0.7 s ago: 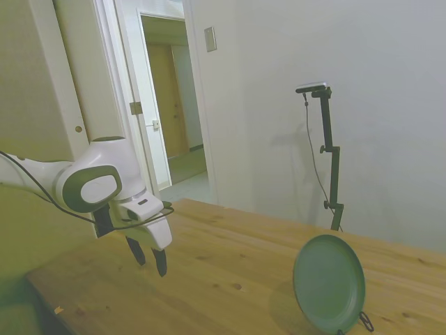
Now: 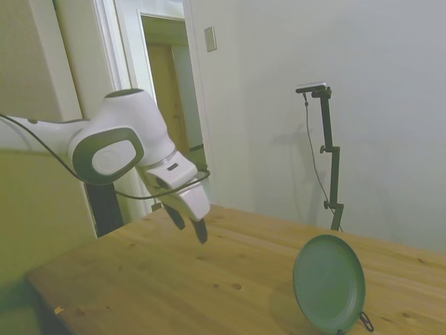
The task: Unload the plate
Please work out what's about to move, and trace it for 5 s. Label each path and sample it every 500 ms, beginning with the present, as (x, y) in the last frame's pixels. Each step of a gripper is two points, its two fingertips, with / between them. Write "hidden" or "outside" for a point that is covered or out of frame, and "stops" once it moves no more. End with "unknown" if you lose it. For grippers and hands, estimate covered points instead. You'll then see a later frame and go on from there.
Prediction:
green plate: (329, 284) (329, 284) (329, 284) (329, 284) (329, 284) (329, 284) (329, 284) (329, 284) (329, 284) (327, 281) (329, 273)
gripper: (204, 240)/(184, 227) (275, 226)/(249, 209) (280, 235)/(253, 217) (330, 236)/(300, 215) (332, 248)/(299, 222) (329, 251)/(297, 227) (317, 254)/(288, 230) (318, 255)/(291, 232) (317, 253)/(301, 239) (310, 246)/(306, 243) (310, 242)/(310, 242)

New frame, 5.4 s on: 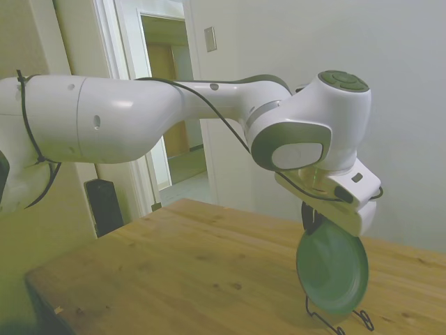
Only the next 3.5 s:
green plate: (332, 266) (323, 237) (290, 204) (244, 202) (244, 241) (249, 256) (249, 259) (250, 262)
gripper: (312, 233)/(312, 233) (304, 205)/(304, 205) (267, 167)/(267, 167) (223, 179)/(223, 179) (226, 219)/(226, 219) (227, 241)/(227, 241) (228, 246)/(228, 246) (229, 246)/(228, 245)

